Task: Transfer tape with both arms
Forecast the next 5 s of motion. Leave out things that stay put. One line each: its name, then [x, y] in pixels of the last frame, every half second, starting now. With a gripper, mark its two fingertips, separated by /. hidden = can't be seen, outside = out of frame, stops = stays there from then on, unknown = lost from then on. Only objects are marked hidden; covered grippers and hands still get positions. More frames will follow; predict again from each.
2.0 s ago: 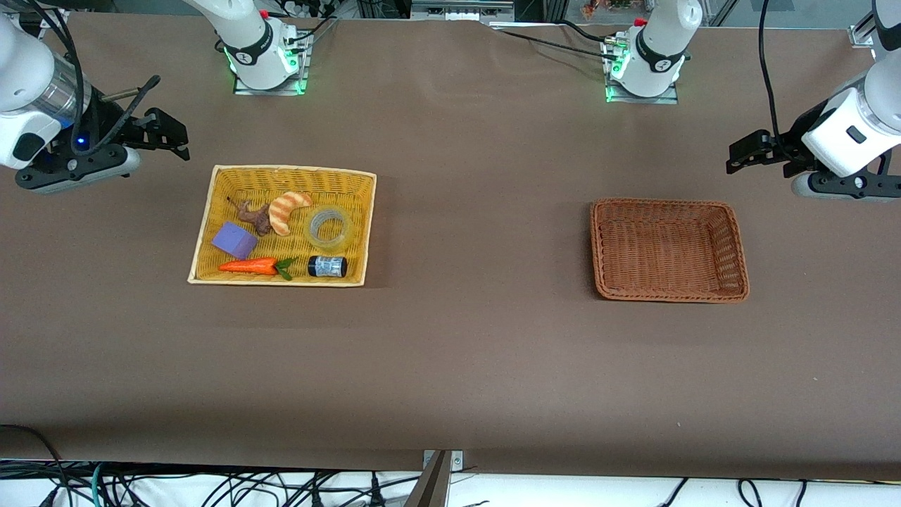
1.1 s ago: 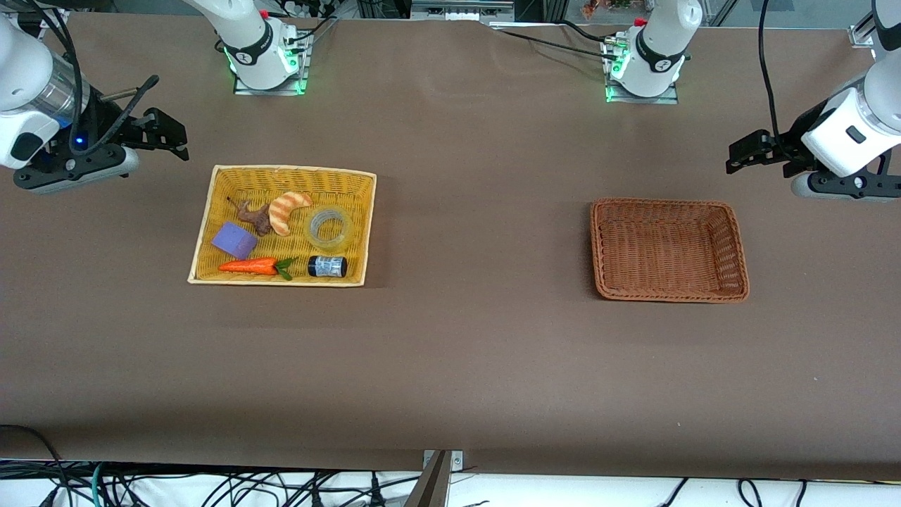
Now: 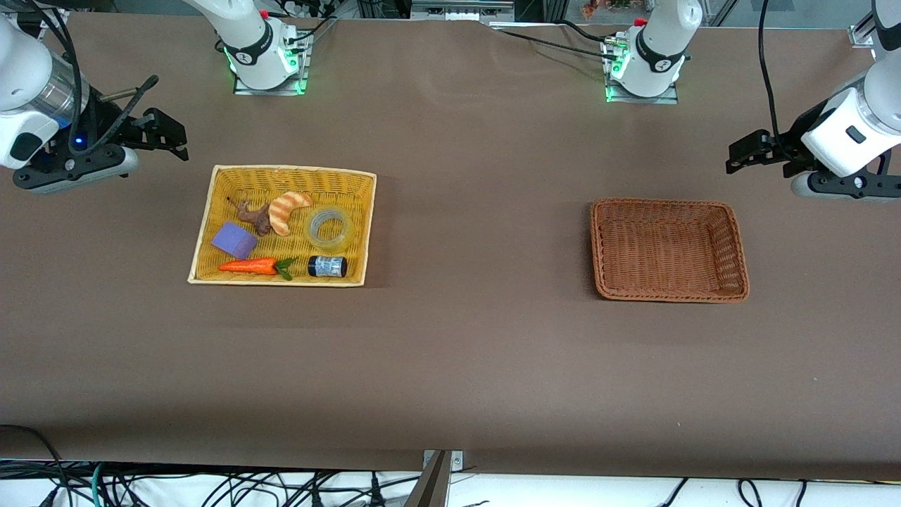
yellow tape roll: [328, 228] [328, 228] [328, 228] [328, 228] [328, 228] [328, 228] [329, 228] [342, 228] [439, 203] [491, 216] [495, 229]
robot's left gripper: [729, 168]/[781, 172] [729, 168]/[781, 172] [729, 168]/[781, 172] [728, 168]/[781, 172] [728, 168]/[781, 172] [728, 168]/[781, 172] [728, 168]/[781, 172] [728, 168]/[781, 172] [729, 168]/[781, 172] [735, 170]/[787, 173] [715, 181]/[764, 185]
robot's right gripper: [128, 171]/[183, 156] [128, 170]/[183, 157] [141, 174]/[194, 163] [227, 200]/[270, 193] [269, 217]/[307, 212] [288, 233]/[322, 228] [310, 233]/[318, 232] [314, 228]/[323, 227] [411, 201]/[420, 202] [475, 213]/[483, 214] [468, 226]/[481, 229]

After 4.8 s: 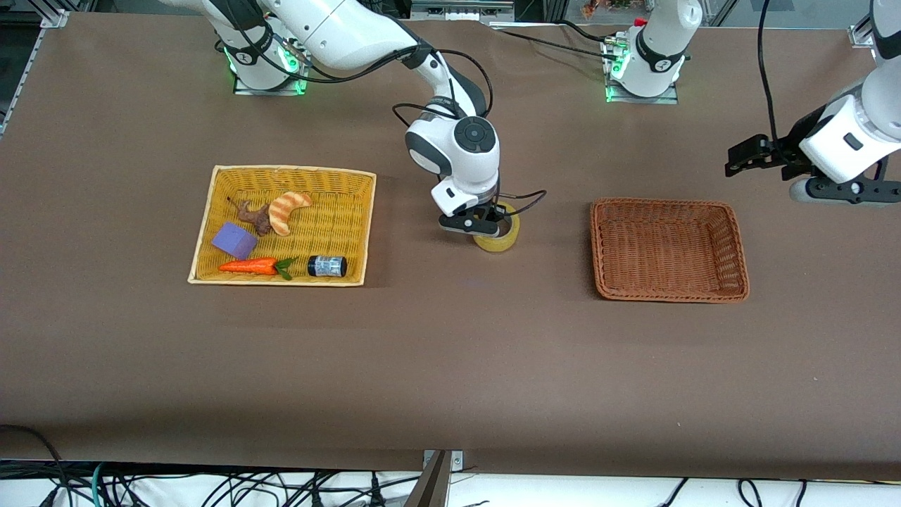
yellow tape roll: [496, 228] [493, 230] [493, 230] [493, 230] [493, 230] [493, 231] [493, 231] [499, 236] [573, 240] [646, 250] [648, 254]
robot's left gripper: [728, 171]/[779, 175] [691, 219]/[737, 223] [611, 244]/[654, 243] [535, 242]/[574, 238] [501, 228]/[539, 223] [499, 230]/[534, 225] [496, 231]/[528, 227] [510, 237]/[519, 236] [580, 235]/[590, 235] [685, 254]/[695, 257] [658, 263]/[667, 266]
robot's right gripper: [471, 223]/[480, 225] [450, 231]/[479, 237] [370, 237]/[414, 238] [207, 203]/[260, 194] [116, 184]/[172, 174] [109, 184]/[165, 176] [106, 184]/[163, 179] stops

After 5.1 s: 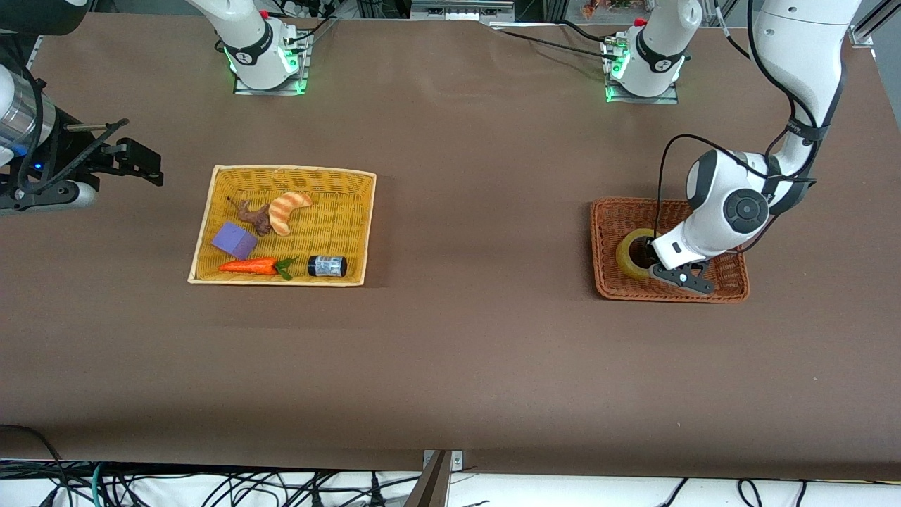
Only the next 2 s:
robot's left gripper: [654, 261]/[663, 264] [657, 258]/[678, 265] [709, 238]/[757, 247] [768, 167]/[825, 164] [752, 157]/[808, 156]

